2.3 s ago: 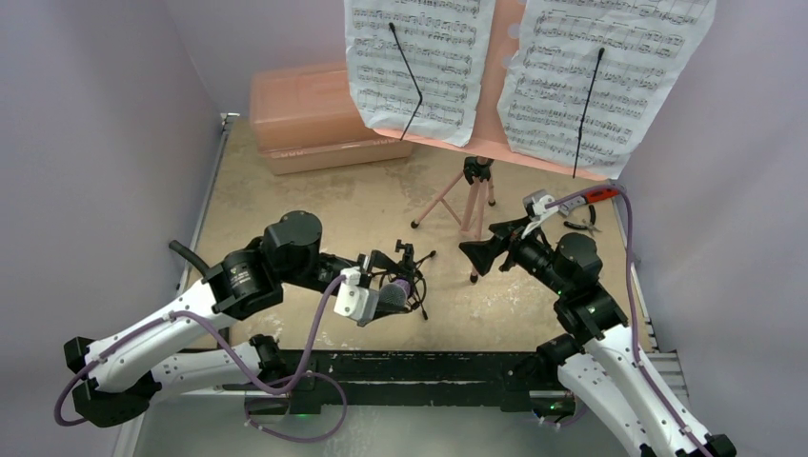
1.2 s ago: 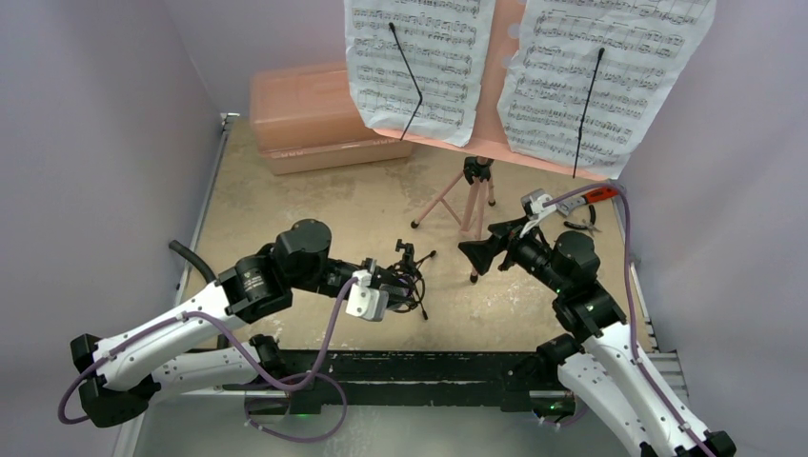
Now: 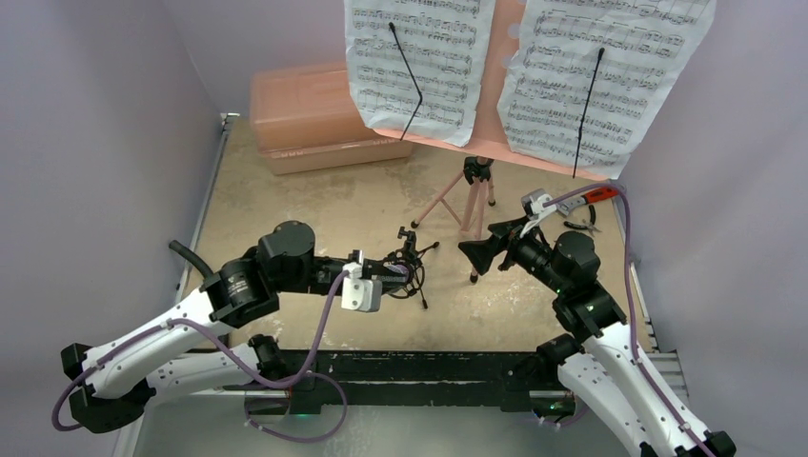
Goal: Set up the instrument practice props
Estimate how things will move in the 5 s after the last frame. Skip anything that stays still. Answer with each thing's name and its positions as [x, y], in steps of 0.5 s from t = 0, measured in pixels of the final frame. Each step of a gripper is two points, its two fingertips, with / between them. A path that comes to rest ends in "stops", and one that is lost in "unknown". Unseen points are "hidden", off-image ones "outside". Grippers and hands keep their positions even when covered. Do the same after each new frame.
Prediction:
purple microphone on black tripod: [400, 270] [392, 271] [362, 305] [348, 335] [351, 338] [351, 338] [351, 338] [350, 339] [353, 338] [375, 334] [397, 332]
left gripper: [407, 282]/[407, 270] [394, 281]/[394, 269] [395, 286]/[395, 275] [390, 287]/[386, 275] [377, 290]/[370, 276] [381, 318]/[385, 305] [399, 362]/[404, 350] [393, 362]/[397, 350] [390, 360]/[395, 348] [396, 352]/[402, 342] [407, 341]/[413, 332]

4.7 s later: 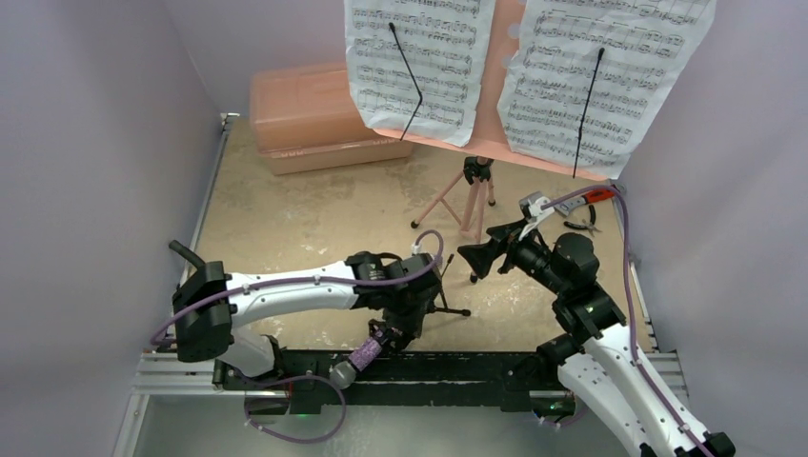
purple microphone on black tripod: [390, 332] [404, 331] [417, 330] [424, 331] [421, 333] [418, 336] stops
left gripper: [400, 347]/[407, 338] [413, 335]/[420, 326] [425, 322]/[433, 313] [434, 303]/[441, 295] [437, 274]/[442, 269] [437, 254]/[440, 248] [421, 280]/[422, 258] [405, 306]/[404, 268] [394, 326]/[395, 283] [396, 335]/[405, 305] [405, 356]/[426, 322]
right gripper: [458, 249]/[487, 230] [453, 256]/[473, 240] [448, 264]/[459, 250] [444, 270]/[450, 258] [444, 271]/[450, 262] [443, 274]/[449, 265] [442, 282]/[448, 265] [441, 289]/[447, 265] [439, 296]/[444, 265] [437, 297]/[442, 264] [444, 277]/[459, 246]

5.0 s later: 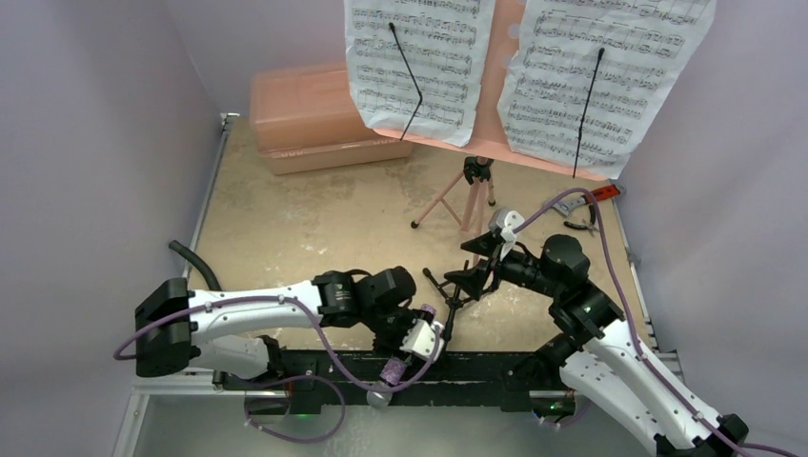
purple microphone on black tripod: [415, 337] [420, 334] [428, 334] [441, 335] [453, 324] [466, 313] [467, 307] [463, 292] [460, 281] stops
left gripper: [405, 357]/[428, 323] [409, 353]/[430, 331] [416, 345]/[433, 332] [427, 331]/[440, 322] [437, 311]/[447, 307] [456, 292]/[462, 289] [457, 289]/[461, 284] [450, 278]/[453, 269] [448, 267]/[452, 257] [436, 255]/[448, 245] [400, 241]/[418, 225]
right gripper: [444, 275]/[461, 245] [448, 268]/[467, 239] [450, 259]/[472, 232] [451, 249]/[473, 223] [451, 246]/[472, 220] [451, 244]/[473, 219] [451, 244]/[475, 218] [453, 244]/[475, 219] [455, 242]/[480, 219] [458, 238]/[486, 217] [472, 240]/[486, 213]

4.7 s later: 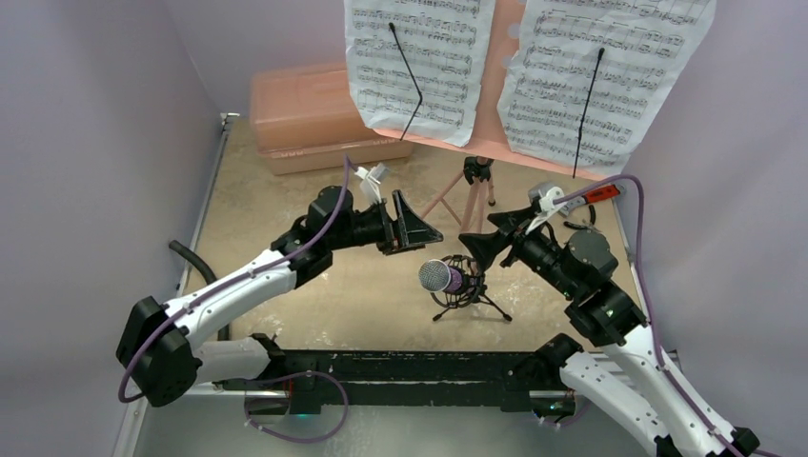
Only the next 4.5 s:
left gripper: [425, 246]/[443, 237] [377, 237]/[394, 213] [324, 232]/[336, 209] [302, 240]/[297, 208] [302, 253]/[284, 223] [302, 223]/[262, 211] [308, 196]/[259, 193] [348, 184]/[315, 170] [360, 187]/[331, 168] [358, 187]/[329, 168]
right gripper: [460, 236]/[487, 216] [483, 243]/[485, 211] [504, 227]/[506, 196] [521, 228]/[531, 204] [523, 252]/[540, 227] [517, 234]/[530, 209] [513, 222]/[525, 198] stops

